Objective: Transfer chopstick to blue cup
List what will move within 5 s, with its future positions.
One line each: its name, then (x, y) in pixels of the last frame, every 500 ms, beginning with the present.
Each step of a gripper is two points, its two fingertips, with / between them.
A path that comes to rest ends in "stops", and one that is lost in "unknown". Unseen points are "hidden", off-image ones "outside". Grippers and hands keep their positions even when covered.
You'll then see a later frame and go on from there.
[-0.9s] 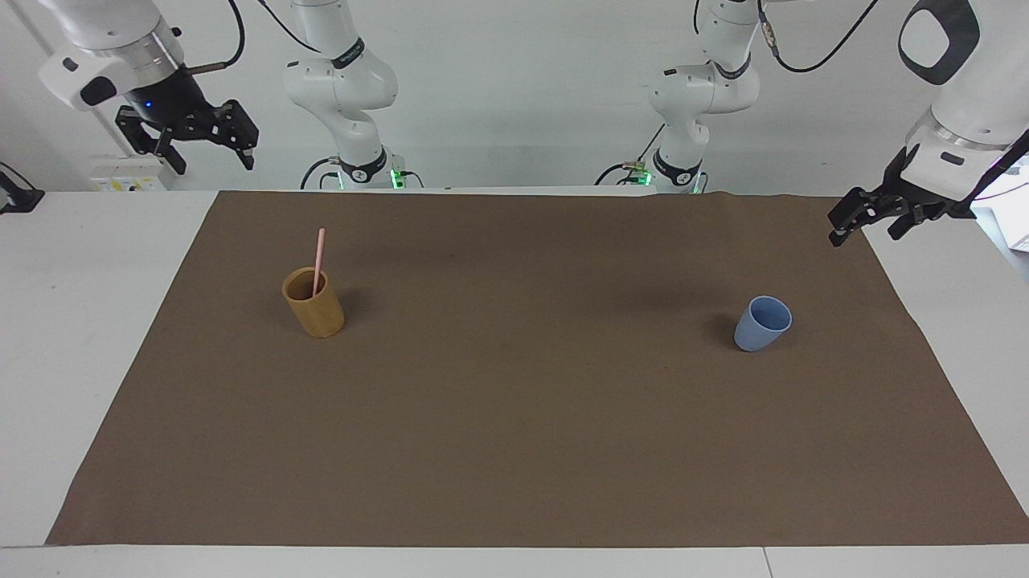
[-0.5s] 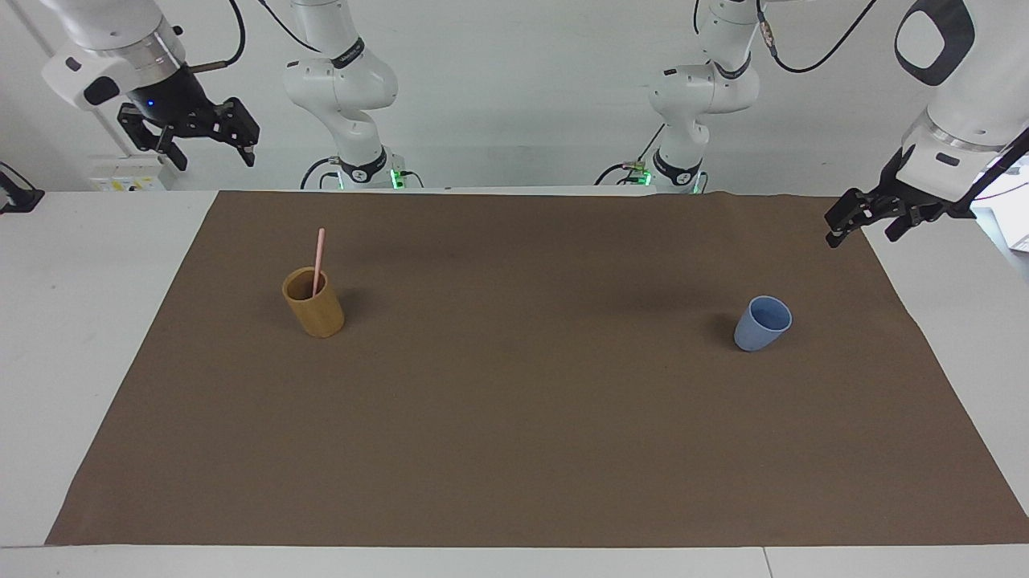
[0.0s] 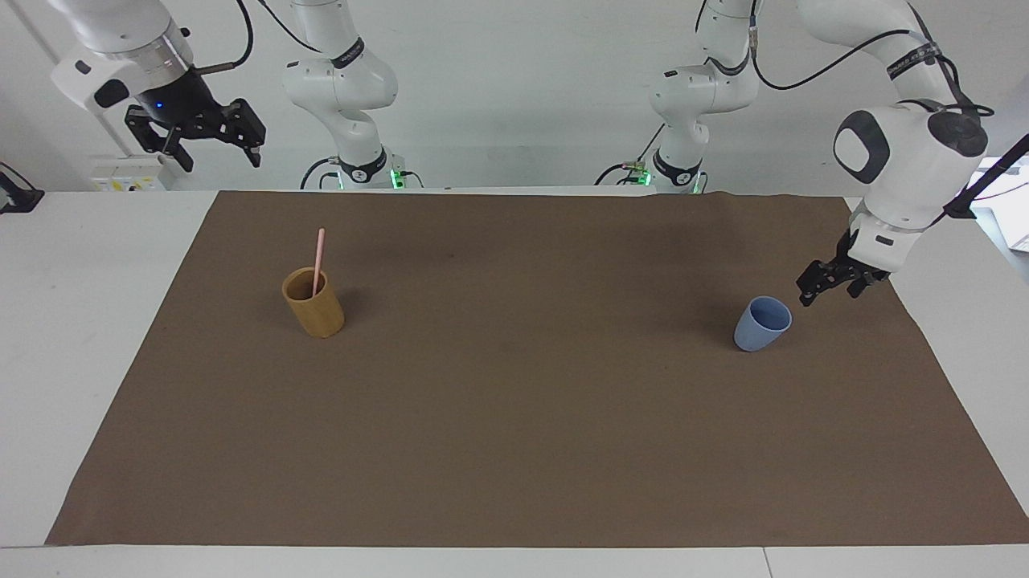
pink chopstick: (317, 276) (317, 276) (317, 276) (317, 276) (317, 278) (325, 289) (315, 271) (388, 211) (544, 213) (569, 250) (566, 270)
blue cup: (762, 323) (762, 323) (754, 328) (603, 316) (561, 313) stops
robot's left gripper: (811, 300)/(856, 292) (778, 314)/(810, 306) (770, 326)/(772, 325) (617, 312)/(619, 311) (577, 309)/(579, 308) (571, 308)/(594, 300) (694, 224)/(743, 204) (837, 223)/(888, 212) (827, 223)/(878, 213) stops
robot's right gripper: (191, 168)/(254, 164) (206, 175)/(267, 170) (305, 233)/(353, 233) (300, 250)/(342, 253) (308, 252)/(338, 254) (322, 254)/(326, 254) (306, 225)/(311, 225) (350, 150)/(356, 149) (549, 170)/(555, 169) (565, 204)/(570, 204) (561, 219)/(566, 219)

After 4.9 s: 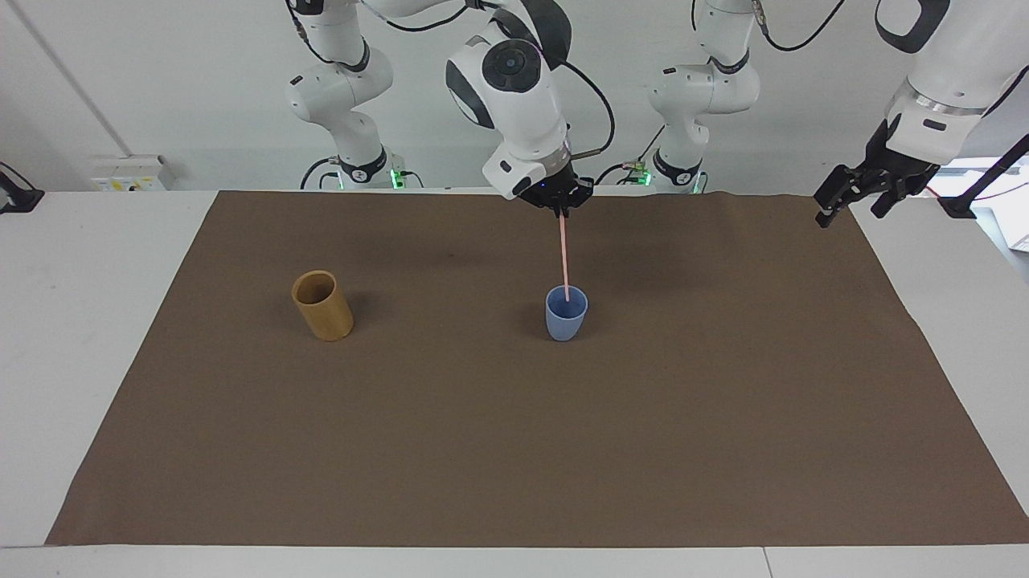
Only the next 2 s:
pink chopstick: (564, 262) (569, 289) (585, 306) stops
robot's right gripper: (560, 216)/(565, 216) (548, 222)/(573, 222) (441, 231)/(495, 234) (239, 161)/(302, 165) (201, 180)/(263, 180)

